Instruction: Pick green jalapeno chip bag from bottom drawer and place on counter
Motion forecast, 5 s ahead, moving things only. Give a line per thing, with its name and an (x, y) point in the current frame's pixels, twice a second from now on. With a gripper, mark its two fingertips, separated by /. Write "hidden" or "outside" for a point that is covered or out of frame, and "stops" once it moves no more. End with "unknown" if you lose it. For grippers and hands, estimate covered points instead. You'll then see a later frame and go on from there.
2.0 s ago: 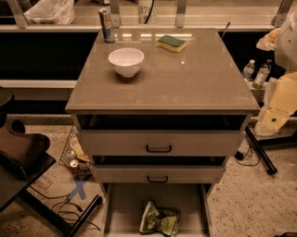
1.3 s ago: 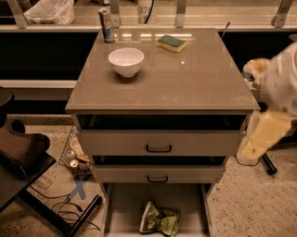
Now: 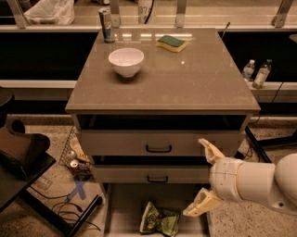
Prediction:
white gripper with yellow fingers: (200, 140)/(184, 213) (197, 147)/(181, 217) (191, 161)/(177, 224) (184, 175)/(173, 232) (179, 185)/(169, 235) (176, 187)/(166, 235) (167, 190)/(159, 235) (158, 194)/(153, 235) (156, 196)/(152, 235) (153, 197)/(151, 235) (153, 202)/(151, 235)

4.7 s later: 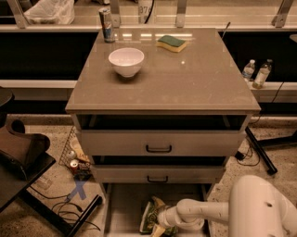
green jalapeno chip bag: (160, 220) (159, 221) (159, 222) (160, 223) (161, 223) (162, 221) (168, 218) (181, 213) (193, 208) (201, 205) (204, 204)
white gripper with yellow fingers: (153, 197)/(151, 235) (153, 204)/(151, 235) (153, 210)/(151, 233) (152, 214)/(151, 228) (151, 216)/(151, 227) (152, 216)/(153, 224) (158, 213)/(159, 220) (171, 206)/(170, 212) (185, 200)/(184, 204) (194, 195)/(193, 202) (197, 193)/(196, 200)

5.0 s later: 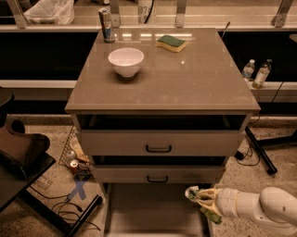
green jalapeno chip bag: (204, 204) (208, 196) (212, 184) (215, 155) (212, 131) (206, 115) (205, 111) (203, 100) (197, 80) (190, 65) (191, 69)
white gripper with yellow fingers: (197, 193)/(196, 200) (201, 185)/(200, 192) (205, 171)/(204, 178) (207, 141)/(204, 149) (201, 117)/(198, 124) (194, 101)/(191, 109) (191, 97)/(189, 106) (189, 86)/(188, 96) (185, 68)/(184, 77) (180, 52)/(180, 62) (180, 49)/(180, 66)

